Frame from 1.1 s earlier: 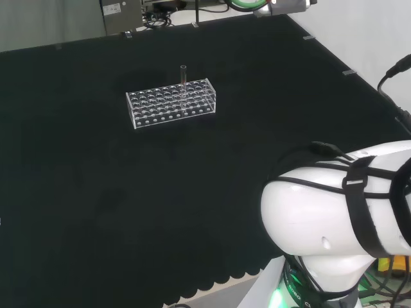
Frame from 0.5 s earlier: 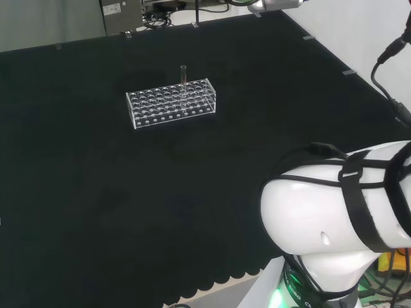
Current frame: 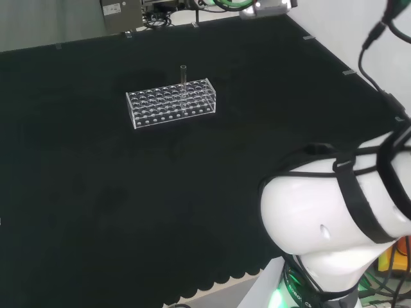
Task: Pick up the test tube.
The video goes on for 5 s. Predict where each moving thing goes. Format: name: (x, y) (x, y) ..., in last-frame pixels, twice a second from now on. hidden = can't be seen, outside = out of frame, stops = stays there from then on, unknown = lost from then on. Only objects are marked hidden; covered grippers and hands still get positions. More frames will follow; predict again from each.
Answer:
robot's hand: outside (184, 2) (179, 24) (182, 26) (177, 40) (171, 50) (174, 68) (180, 74) (181, 73) (178, 73) (172, 75)

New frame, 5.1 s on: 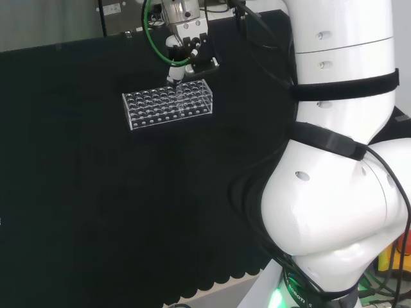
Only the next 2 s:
clear glass test tube: (179, 89) (180, 88) (180, 75) (187, 62) (188, 46)
robot's hand: (172, 75) (168, 76) (168, 57) (171, 44) (174, 23)

